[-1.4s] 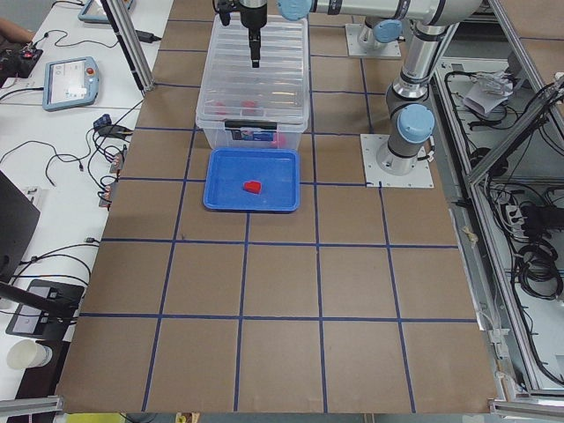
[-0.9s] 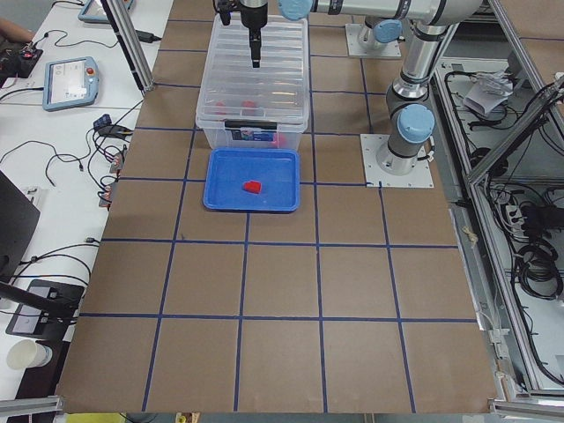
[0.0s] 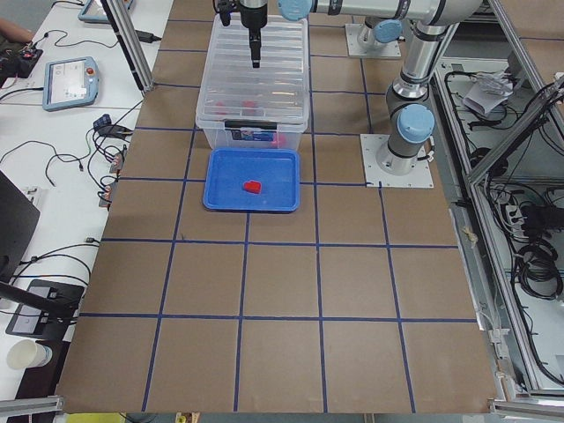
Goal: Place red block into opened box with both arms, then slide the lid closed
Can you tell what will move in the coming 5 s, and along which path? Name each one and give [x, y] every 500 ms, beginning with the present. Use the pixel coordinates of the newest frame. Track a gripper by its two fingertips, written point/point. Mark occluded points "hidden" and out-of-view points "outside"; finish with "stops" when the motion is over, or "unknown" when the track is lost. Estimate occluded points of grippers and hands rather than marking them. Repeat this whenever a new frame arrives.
clear plastic box lid: [256, 68] [256, 67] [256, 67] [256, 65] [256, 55] [257, 45] [257, 38] [258, 34] stops
robot's left gripper: [256, 69]/[255, 51] [256, 68]/[255, 50] [256, 68]/[255, 50] [256, 69]/[255, 52] [253, 83]/[252, 64] [252, 102]/[252, 82] [250, 121]/[252, 100] [248, 163]/[251, 141] [250, 180]/[255, 160] [252, 185]/[256, 165] [253, 189]/[258, 168]
robot's right gripper: outside [253, 14]/[253, 2] [256, 21]/[256, 8] [257, 18]/[256, 5] [255, 11]/outside [254, 5]/outside [255, 2]/outside outside outside outside outside

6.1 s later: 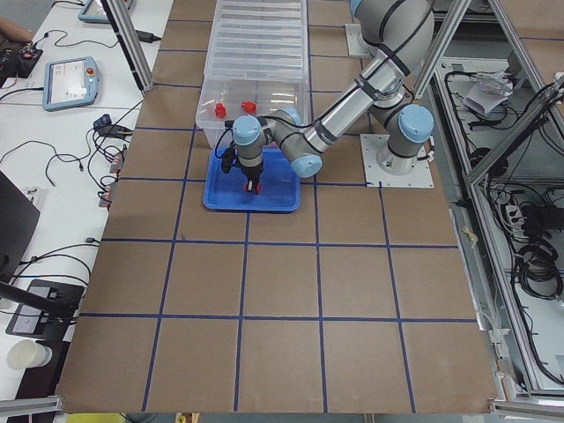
red block: [252, 187] [248, 177] [241, 149] [245, 101] [251, 103] [252, 109] [253, 114] [254, 119] hidden hidden hidden
robot's left gripper: [255, 194]/[257, 183] [251, 182]/[253, 174] [244, 143]/[245, 135] [248, 100]/[248, 93] [254, 106]/[254, 99] [257, 118]/[258, 111] [256, 119]/[256, 113] [257, 123]/[257, 116] [256, 127]/[256, 118] [248, 119]/[249, 103] [246, 98]/[247, 81]

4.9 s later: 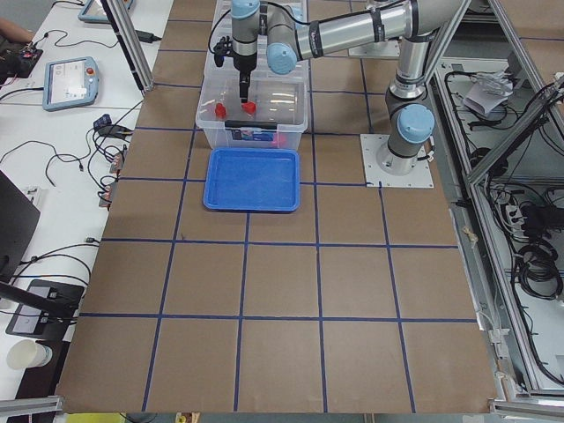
clear plastic box lid: [258, 30] [258, 30] [258, 31] [258, 33] [258, 39] [257, 53] [256, 62] [256, 64] stops
robot's left gripper: [245, 101]/[247, 84] [251, 79]/[253, 62] [260, 65]/[261, 48] [263, 65]/[265, 48] stops
robot's right gripper: outside outside outside outside outside [263, 7]/outside [261, 14]/[260, 2] [257, 5]/outside outside stops

